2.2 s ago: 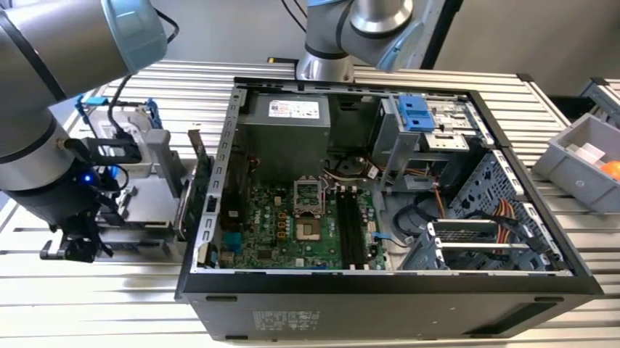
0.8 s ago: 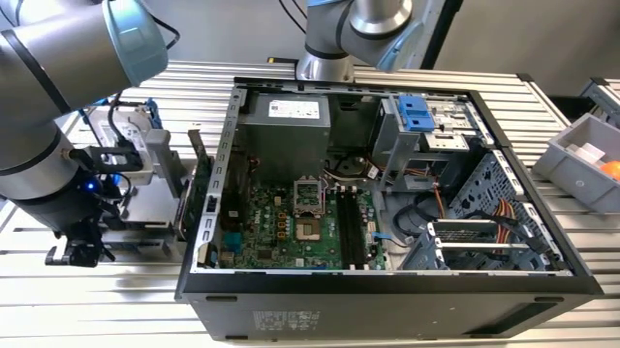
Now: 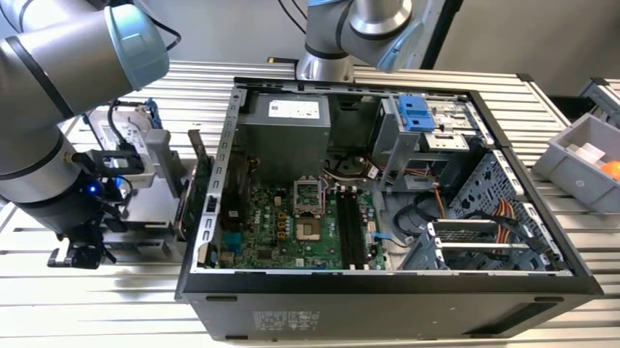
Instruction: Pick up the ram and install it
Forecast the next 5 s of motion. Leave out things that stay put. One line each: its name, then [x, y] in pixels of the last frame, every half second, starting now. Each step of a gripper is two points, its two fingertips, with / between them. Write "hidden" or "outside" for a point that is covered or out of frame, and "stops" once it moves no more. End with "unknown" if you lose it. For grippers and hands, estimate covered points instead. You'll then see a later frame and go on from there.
gripper: [120, 217]/[100, 271] [114, 246]/[114, 246] [114, 246]/[114, 246] [114, 246]/[114, 246] [114, 246]/[114, 246] [114, 246]/[114, 246] [114, 246]/[114, 246] [112, 244]/[112, 244] [110, 241]/[110, 241] stops

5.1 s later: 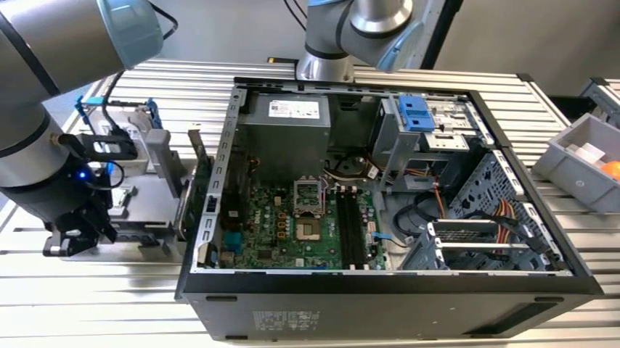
RAM stick: [110, 237] [109, 235] [108, 233] [107, 231] [105, 230] [104, 229] [103, 227] [102, 226] [100, 224] stops
gripper: [108, 238]/[108, 238] [106, 235]/[106, 235] [104, 233]/[104, 233] [103, 232]/[103, 232] [102, 231]/[102, 231] [102, 230]/[102, 230] [101, 229]/[101, 229] [100, 227]/[100, 227] [98, 224]/[98, 224] [96, 222]/[96, 222] [95, 220]/[95, 220]

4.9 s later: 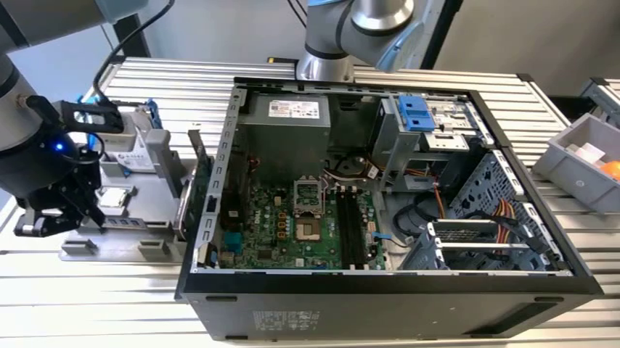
RAM stick: [98, 221] [96, 219] [95, 217] [94, 215] [92, 213] [91, 210] [90, 208] [89, 207] [87, 204] [85, 201] [82, 196]
gripper: [95, 221]/[95, 221] [93, 218]/[93, 218] [92, 216]/[92, 216] [91, 213]/[91, 213] [90, 210]/[90, 210] [88, 207]/[88, 207] [88, 207]/[88, 207] [87, 206]/[87, 206] [85, 203]/[85, 203] [82, 200]/[82, 200] [79, 196]/[79, 196]

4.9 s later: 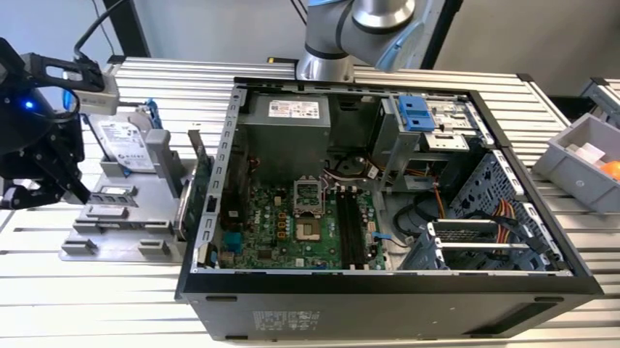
RAM stick: [82, 197] [79, 193] [77, 190] [73, 186] [70, 181] [67, 176] [64, 172] [61, 167] [57, 162] [53, 158] [49, 153]
gripper: [80, 197]/[80, 197] [77, 193]/[77, 193] [74, 189]/[74, 189] [71, 185]/[71, 185] [69, 181]/[69, 181] [65, 176]/[65, 176] [62, 171]/[62, 171] [58, 166]/[58, 166] [53, 160]/[53, 160] [49, 155]/[49, 155] [45, 149]/[45, 149]

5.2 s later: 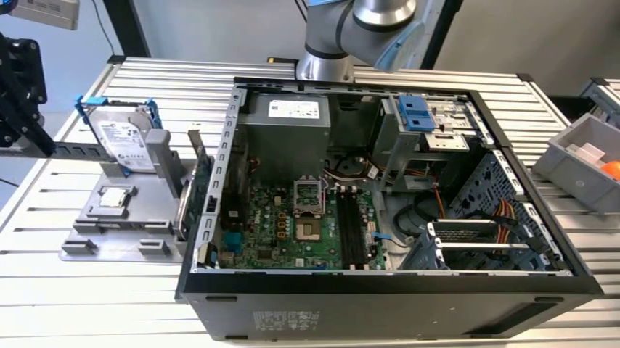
RAM stick: [47, 151] [52, 151] [57, 151] [61, 151] [66, 151] [72, 151] [77, 151] [84, 151] [91, 151] [98, 151] [105, 151]
gripper: [45, 149]/[45, 149] [45, 149]/[45, 149] [51, 149]/[51, 149] [58, 149]/[58, 149] [66, 149]/[66, 149] [73, 150]/[73, 150] [80, 150]/[80, 150] [86, 150]/[86, 150] [93, 150]/[93, 150] [100, 150]/[100, 150] [106, 150]/[106, 150]

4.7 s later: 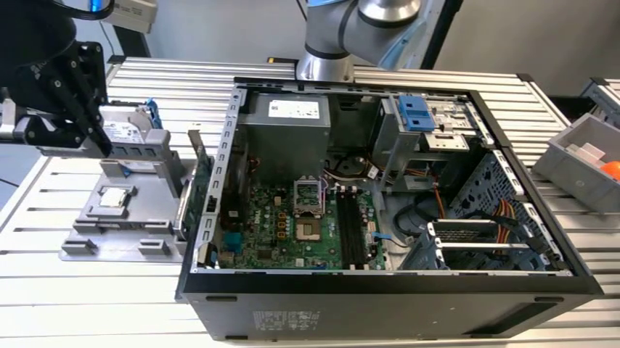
RAM stick: [101, 151] [107, 151] [114, 152] [122, 152] [131, 152] [140, 152] [149, 152] [157, 152] [164, 152] [171, 152] [179, 152]
gripper: [102, 150]/[102, 150] [109, 150]/[109, 150] [117, 150]/[117, 150] [123, 150]/[123, 150] [129, 151]/[129, 151] [136, 151]/[136, 151] [143, 151]/[143, 151] [159, 151]/[159, 151] [166, 151]/[166, 151] [173, 151]/[173, 151] [182, 152]/[182, 152]

